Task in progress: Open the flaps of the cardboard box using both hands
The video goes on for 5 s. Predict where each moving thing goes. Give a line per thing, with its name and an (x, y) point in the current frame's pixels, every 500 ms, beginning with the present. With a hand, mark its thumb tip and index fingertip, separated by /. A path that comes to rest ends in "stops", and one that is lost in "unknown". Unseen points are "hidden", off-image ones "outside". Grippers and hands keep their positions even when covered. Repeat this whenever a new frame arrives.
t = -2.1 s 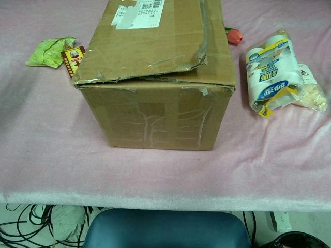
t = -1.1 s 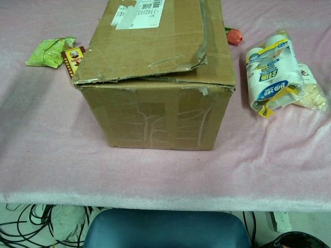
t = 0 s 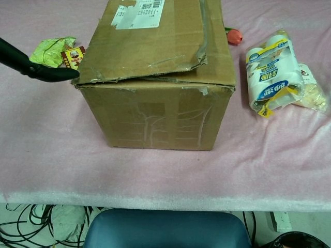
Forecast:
brown cardboard box: (157, 68) (158, 67) (157, 62) (146, 61) (123, 60) (106, 60) (101, 58) stops
left robot hand: (79, 74)/(47, 0) (122, 81)/(97, 0) (126, 58)/(103, 0) (89, 17)/(52, 0) (36, 0)/(5, 0) outside outside outside outside outside outside

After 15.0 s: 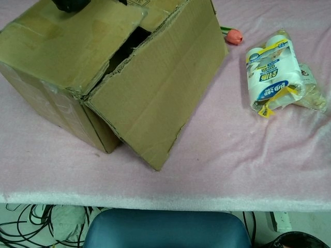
right robot hand: outside outside outside outside outside outside outside outside outside (78, 12)/(76, 0) (79, 42)/(77, 26)

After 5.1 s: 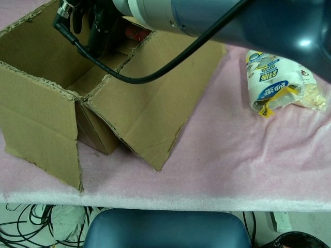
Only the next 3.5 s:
right robot hand: (80, 50)/(77, 33) (94, 69)/(92, 52) (108, 57)/(107, 37) outside outside outside outside outside

